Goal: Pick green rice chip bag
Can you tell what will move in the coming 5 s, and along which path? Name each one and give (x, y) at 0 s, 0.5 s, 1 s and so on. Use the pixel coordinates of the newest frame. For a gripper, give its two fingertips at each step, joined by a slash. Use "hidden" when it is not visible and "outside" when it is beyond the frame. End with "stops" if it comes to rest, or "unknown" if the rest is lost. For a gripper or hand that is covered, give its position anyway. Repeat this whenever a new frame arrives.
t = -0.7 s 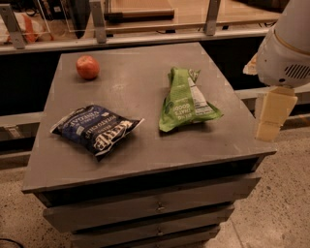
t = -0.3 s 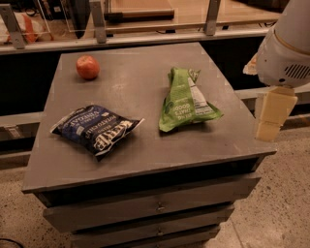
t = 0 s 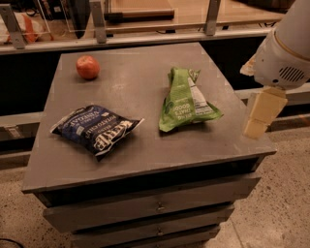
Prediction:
green rice chip bag: (187, 101) (187, 101) (187, 101) (187, 101) (187, 101) (187, 101) (187, 101) (187, 101) (187, 100) (186, 97) (185, 92)
robot gripper with yellow fingers: (250, 137)/(242, 71) (233, 134)/(245, 73) (226, 126)/(250, 71) (224, 119)/(254, 68) (224, 119)/(255, 69) (208, 119)/(240, 71) (192, 119)/(225, 74) (177, 116)/(209, 79) (172, 115)/(197, 86) (171, 112)/(190, 90) (171, 106)/(186, 87)

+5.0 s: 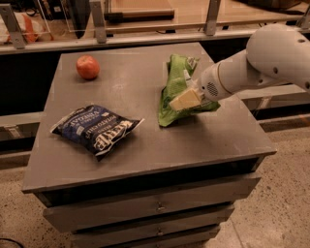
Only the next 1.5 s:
green rice chip bag: (185, 92) (179, 73) (172, 54) (168, 41)
robot gripper with yellow fingers: (171, 106)/(186, 87) (166, 88)/(181, 69) (161, 70)/(176, 51) (158, 58)/(172, 39)

